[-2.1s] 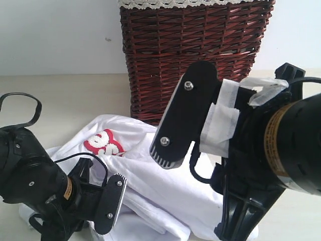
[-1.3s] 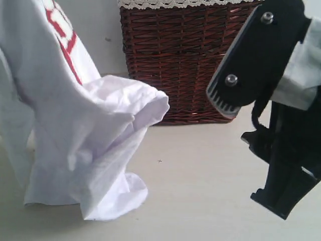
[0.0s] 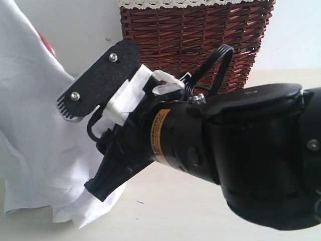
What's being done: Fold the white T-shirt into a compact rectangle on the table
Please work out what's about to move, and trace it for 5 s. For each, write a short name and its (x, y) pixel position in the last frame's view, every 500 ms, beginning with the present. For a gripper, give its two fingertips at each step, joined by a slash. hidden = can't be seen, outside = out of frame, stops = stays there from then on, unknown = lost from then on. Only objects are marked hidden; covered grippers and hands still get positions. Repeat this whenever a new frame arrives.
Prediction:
white T-shirt with red lettering: (53, 118) (70, 115) (107, 93) (108, 91) (123, 84) (112, 111) (79, 154) (70, 180) (80, 202) (85, 216) (85, 216)
robot's left gripper: outside outside outside outside outside outside outside outside outside outside outside/(8, 231)
robot's right gripper: (102, 141)/(127, 112) (125, 54)/(127, 52) outside outside outside outside outside outside (190, 129)/(195, 118) (188, 141)/(189, 141) (190, 140)/(190, 139)

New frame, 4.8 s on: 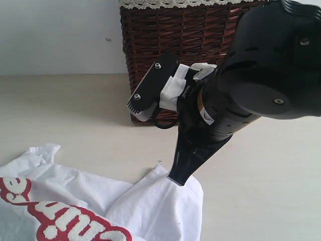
white T-shirt with red lettering: (85, 216) (85, 216) (84, 214) (82, 213) (80, 211) (78, 198) (78, 198) (70, 196) (61, 190) (58, 188) (58, 189)
robot's left gripper: outside outside/(29, 235) (5, 222)/outside outside outside (25, 126)/(27, 126) (35, 220)/(35, 220) outside outside (35, 115)/(36, 115) (104, 183)/(122, 201)
robot's right gripper: (189, 139)/(189, 139) (193, 141)/(193, 141) (195, 142)/(195, 142) (196, 143)/(197, 143) (197, 143)/(197, 143) (197, 143)/(197, 143) (203, 116)/(203, 116) (203, 114)/(203, 114) (164, 128)/(165, 127) (177, 131)/(181, 127) (210, 84)/(219, 77)

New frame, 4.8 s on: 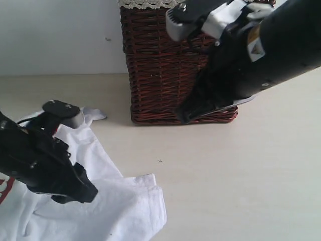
white T-shirt with red lettering: (58, 188) (58, 189) (58, 190) (55, 190) (48, 188) (48, 188) (48, 188) (48, 188) (48, 188) (48, 189) (59, 189)
robot's left gripper: (80, 185)/(95, 195) (122, 179)/(138, 199) (131, 213)/(132, 215) (131, 170)/(132, 173) outside outside (38, 171)/(42, 194) outside outside outside outside
robot's right gripper: (191, 101)/(200, 95) (233, 68)/(243, 60) (238, 68)/(248, 60) stops

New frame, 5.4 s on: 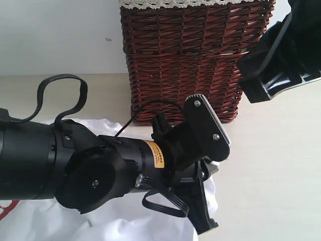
white T-shirt with red lettering: (93, 188) (99, 191) (98, 193) (98, 193) (104, 192) (118, 188) stops
robot's left gripper: (213, 168)/(215, 173) (212, 86)/(238, 118) (45, 134)/(46, 134) (34, 156)/(35, 157) (35, 152)/(36, 152) (35, 147)/(35, 147) (31, 150)/(31, 150) stops
robot's right gripper: (239, 69)/(249, 61) (243, 70)/(253, 62) (238, 159)/(238, 159) (221, 217)/(221, 217) (229, 164)/(229, 164) (230, 131)/(230, 131) (226, 234)/(232, 206) outside outside outside/(224, 234) outside

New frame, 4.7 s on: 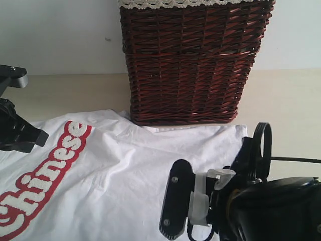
white T-shirt with red lettering: (118, 188) (118, 188) (118, 188) (118, 188) (118, 188) (118, 188) (118, 188) (118, 188) (119, 189) (122, 192) (123, 193)
robot's right gripper: (225, 216)/(229, 188) outside outside (204, 237)/(204, 236) (188, 209)/(189, 178) outside/(199, 206) outside outside/(201, 237) outside outside outside

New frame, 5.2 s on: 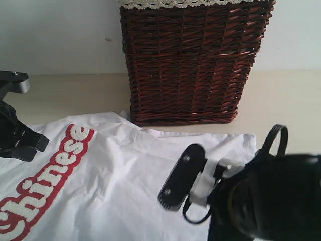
white T-shirt with red lettering: (123, 193) (123, 192) (140, 185) (143, 184) (143, 184) (143, 184) (143, 184) (145, 183) (149, 180) (154, 172) (149, 180)
robot's left gripper: (34, 156)/(34, 156) (15, 189)/(15, 190) (34, 180)/(38, 182) (29, 203)/(33, 228) (72, 226)/outside outside (40, 224)/outside (46, 240)/outside (89, 177)/(86, 194) (85, 93)/(104, 114) (78, 138)/(96, 154)
robot's right gripper: (223, 213)/(223, 213) (240, 191)/(240, 191) (253, 146)/(253, 146) (240, 93)/(250, 90) (253, 48)/(265, 45) (249, 49)/(261, 46) (248, 49)/(259, 46) (247, 52)/(259, 49) (247, 52)/(258, 49) (243, 51)/(254, 48) (241, 55)/(252, 52)

